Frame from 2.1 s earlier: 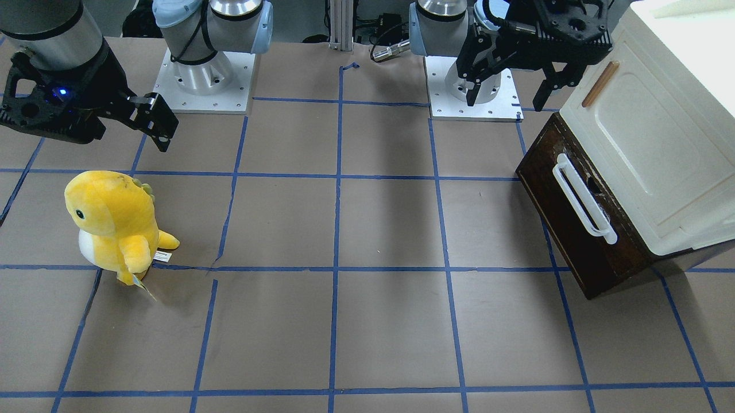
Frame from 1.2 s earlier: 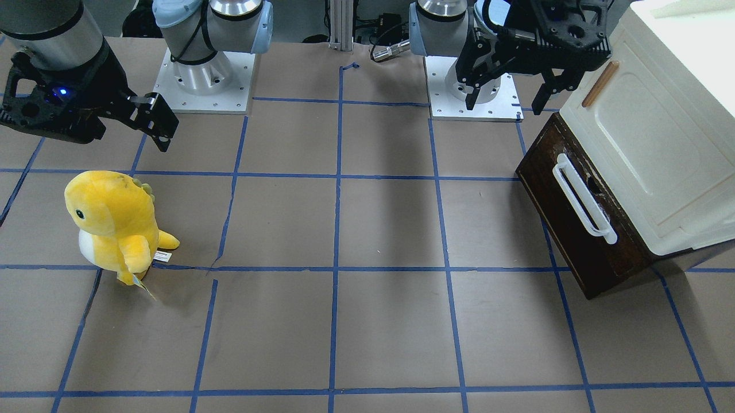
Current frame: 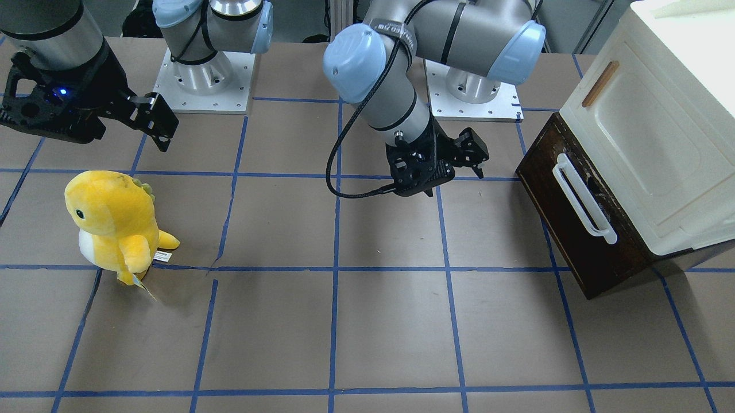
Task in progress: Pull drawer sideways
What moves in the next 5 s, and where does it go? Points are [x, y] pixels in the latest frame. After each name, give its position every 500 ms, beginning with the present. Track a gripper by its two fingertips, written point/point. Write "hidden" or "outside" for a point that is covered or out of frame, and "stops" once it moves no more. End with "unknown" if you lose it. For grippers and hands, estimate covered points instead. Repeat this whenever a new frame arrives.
robot's left gripper: [480, 176]/[436, 193] [519, 181]/[481, 201] [560, 190]/[525, 209] [584, 199]/[550, 216] [596, 201]/[564, 218] [616, 203]/[583, 220] [618, 211]/[585, 227] [608, 212]/[581, 227] [606, 210]/[584, 223] [601, 202]/[580, 216] [598, 196]/[581, 209]

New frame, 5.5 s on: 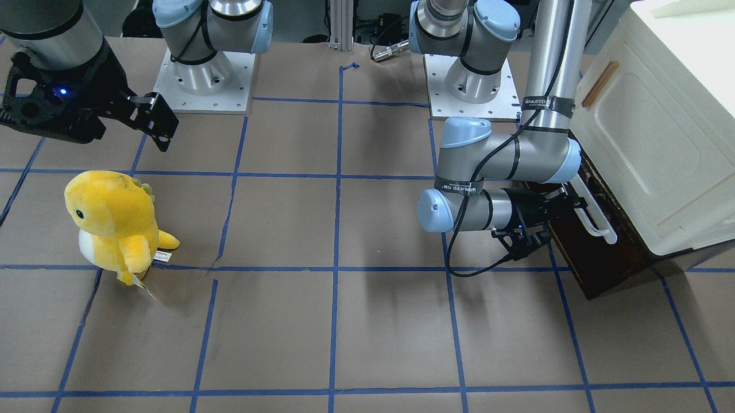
dark brown drawer with white handle: [627, 193] [626, 193] [625, 194] [622, 195] [616, 197] [610, 199] [602, 201] [595, 203] [587, 205] [583, 207] [580, 208]
robot's left gripper: [593, 201]/[584, 208] [592, 202]/[586, 206] [591, 202]/[586, 206] [587, 205]/[581, 209] [578, 207]/[573, 211] [568, 211]/[562, 216] [561, 214]/[555, 218] [553, 216]/[547, 220] [545, 218]/[539, 222] [542, 219]/[536, 224] [536, 222]/[530, 226]

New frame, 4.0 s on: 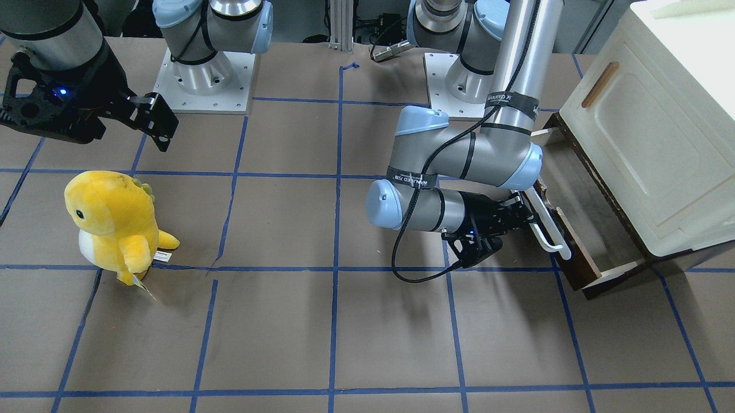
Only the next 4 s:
robot's left gripper: [545, 218]/[539, 222] [542, 220]/[536, 224] [536, 222]/[530, 226] [533, 223]/[528, 227] [539, 214]/[521, 227] [530, 199]/[492, 215] [512, 170]/[458, 177] [513, 132]/[454, 131] [520, 123]/[461, 120]

